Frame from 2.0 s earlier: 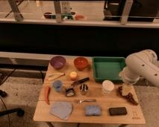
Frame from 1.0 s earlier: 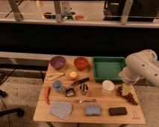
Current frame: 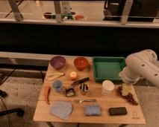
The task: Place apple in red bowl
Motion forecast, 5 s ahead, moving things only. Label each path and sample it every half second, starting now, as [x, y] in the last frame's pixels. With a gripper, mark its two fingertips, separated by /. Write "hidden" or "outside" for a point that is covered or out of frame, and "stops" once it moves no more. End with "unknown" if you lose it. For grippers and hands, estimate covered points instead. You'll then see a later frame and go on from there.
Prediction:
robot's right gripper: [125, 93]/[120, 75] [125, 93]/[120, 75] [118, 92]/[114, 74] [110, 87]/[106, 70] [100, 86]/[96, 68] [91, 83]/[87, 67] [91, 83]/[87, 67] [88, 81]/[84, 66] [84, 79]/[79, 63] [82, 80]/[77, 64] [78, 79]/[72, 64]

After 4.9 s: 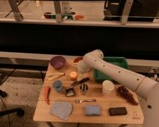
yellow-orange apple: [73, 76] [73, 76] [73, 76] [73, 76] [73, 76] [73, 76] [73, 76] [73, 76] [73, 75] [73, 73] [75, 69]
robot's right gripper: [78, 79]/[73, 65] [76, 78]/[70, 64] [76, 79]/[69, 65] [75, 79]/[69, 66] [75, 79]/[68, 66] [75, 79]/[68, 67] [75, 79]/[69, 67] [75, 79]/[69, 67] [74, 78]/[69, 69] [73, 74]/[72, 72] [74, 68]/[74, 67]

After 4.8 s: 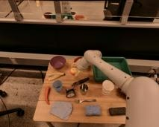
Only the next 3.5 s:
yellow-orange apple: [74, 71] [76, 65] [77, 60] [79, 59] [80, 59] [80, 59] [80, 59] [79, 62]
robot's right gripper: [73, 71]/[73, 70] [76, 65]/[75, 64] [76, 59]/[76, 58] [78, 57]/[78, 56] [80, 58]/[79, 57] [80, 61]/[78, 53] [82, 64]/[78, 50] [82, 64]/[78, 50]

